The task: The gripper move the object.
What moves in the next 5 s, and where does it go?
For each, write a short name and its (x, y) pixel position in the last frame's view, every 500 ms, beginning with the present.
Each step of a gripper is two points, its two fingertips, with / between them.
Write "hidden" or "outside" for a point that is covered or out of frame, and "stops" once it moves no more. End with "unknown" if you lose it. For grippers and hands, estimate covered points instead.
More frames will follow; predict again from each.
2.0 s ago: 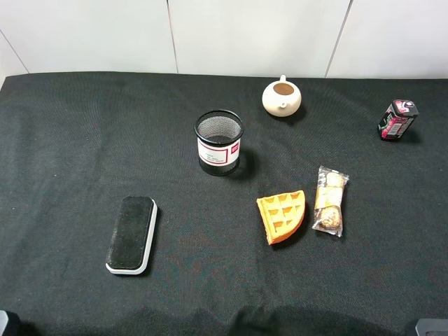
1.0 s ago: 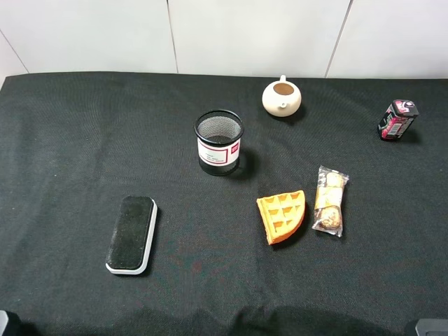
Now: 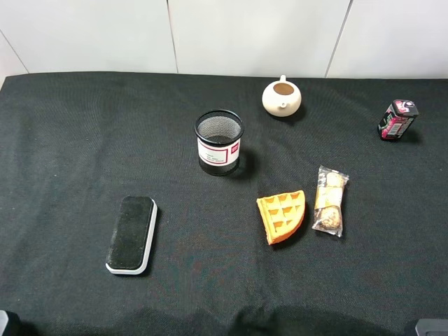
black robot gripper: outside outside outside outside outside (385, 106)/(434, 109) (374, 120)/(421, 123) (374, 131)/(418, 132) (375, 133)/(413, 133) (383, 133)/(408, 132) (387, 129)/(411, 129)

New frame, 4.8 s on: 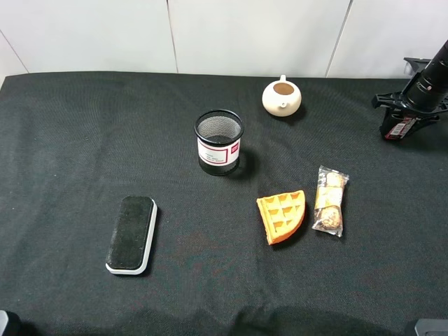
black and pink gum container: (400, 120) (410, 109) (407, 96) (384, 86) (351, 87) (319, 82) (288, 63) (248, 71) (209, 79) (180, 97) (165, 116)
black robot gripper: (384, 133)/(407, 132) (391, 123)/(416, 123) (387, 111)/(412, 111) (366, 101)/(391, 100) (334, 102)/(359, 100) (301, 98)/(326, 94) (270, 81)/(295, 76) (232, 89)/(257, 83) (195, 98)/(218, 90) (167, 118)/(190, 107) (154, 137)/(176, 123)

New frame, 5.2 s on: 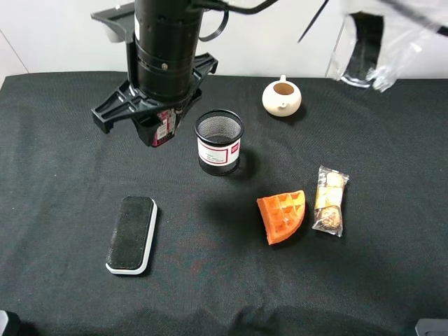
black and pink gum container: (160, 125) (152, 133) (151, 126) (164, 128) (165, 136) (164, 137) (162, 139) (160, 140) stops
black robot gripper: (149, 145)/(171, 130) (145, 152)/(164, 136) (144, 144)/(162, 128) (159, 146)/(174, 131) (159, 152)/(174, 138) (158, 153)/(173, 139) (156, 154)/(173, 138) (154, 155)/(176, 137) (150, 157)/(180, 136) (149, 146)/(181, 122) (155, 138)/(190, 111)

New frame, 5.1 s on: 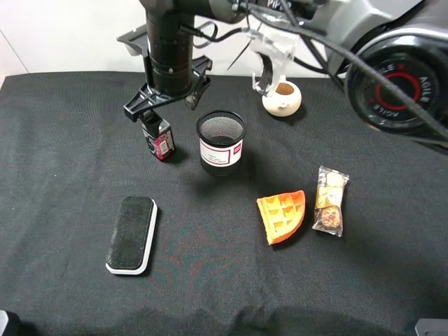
black robot gripper: (155, 136)/(192, 109) (151, 111)/(193, 79) (169, 81)/(216, 47) (249, 76)/(299, 44) (346, 92)/(403, 66) outside outside outside outside outside outside

